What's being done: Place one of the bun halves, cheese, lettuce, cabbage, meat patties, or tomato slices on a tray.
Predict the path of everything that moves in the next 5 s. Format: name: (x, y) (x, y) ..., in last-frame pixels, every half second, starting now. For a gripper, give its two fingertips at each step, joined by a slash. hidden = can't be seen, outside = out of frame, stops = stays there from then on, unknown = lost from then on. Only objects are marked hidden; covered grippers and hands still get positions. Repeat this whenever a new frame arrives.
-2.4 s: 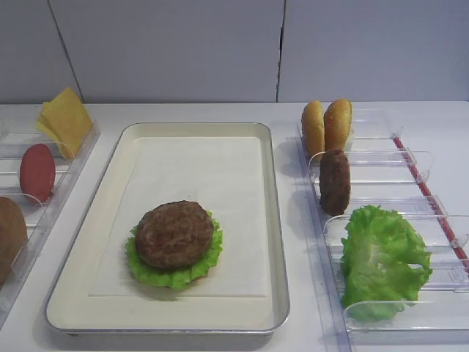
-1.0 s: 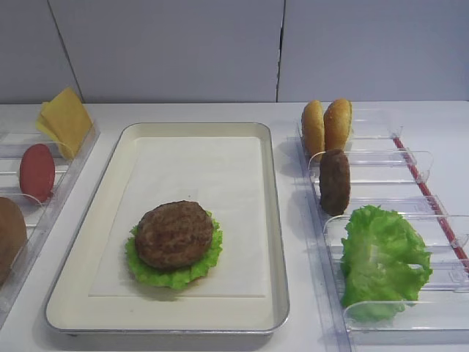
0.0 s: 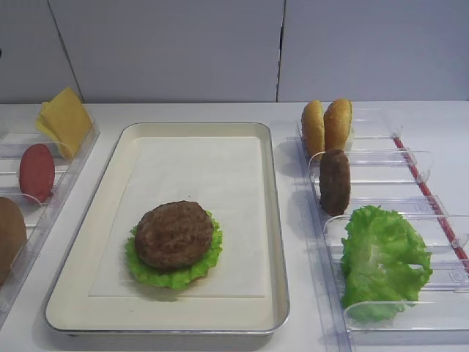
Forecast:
orange-yellow cheese slice: (67, 120) (67, 120) (67, 120) (67, 120) (67, 120) (69, 115) (56, 55) (86, 75) (128, 138) (169, 205) (174, 215)
robot's left gripper: outside (15, 42)/(50, 40) (45, 83)/(71, 81) (62, 98)/(83, 96) (68, 100)/(80, 99) (76, 102)/(77, 102) (61, 38)/(61, 38) (87, 51)/(87, 50) (153, 153)/(154, 153) (168, 196)/(169, 195) (170, 216)/(171, 216)

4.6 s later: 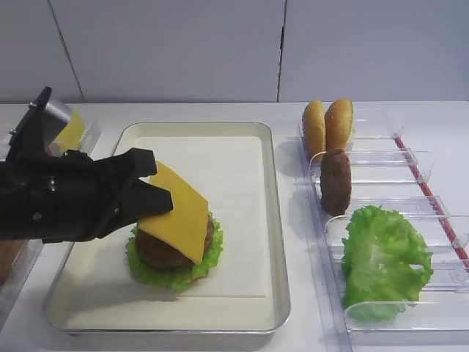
orange-yellow cheese slice: (174, 213) (174, 216) (174, 218) (173, 222) (171, 226) (169, 230) stops
robot's left gripper: (169, 201)/(170, 201) (169, 216)/(170, 216) (160, 214)/(161, 214) (157, 215)/(163, 213) (136, 214)/(169, 209) (127, 188)/(160, 193) (117, 139)/(147, 157) (50, 84)/(79, 108) (20, 54)/(51, 75) (19, 58)/(51, 74) outside

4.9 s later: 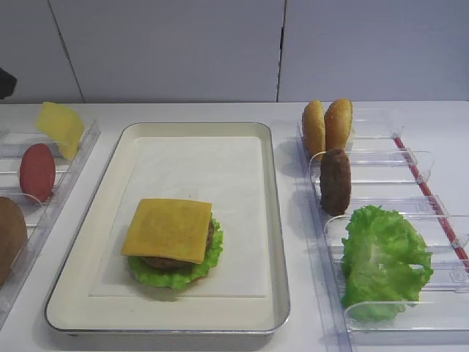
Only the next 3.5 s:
robot's left gripper: outside/(15, 79) outside outside stops

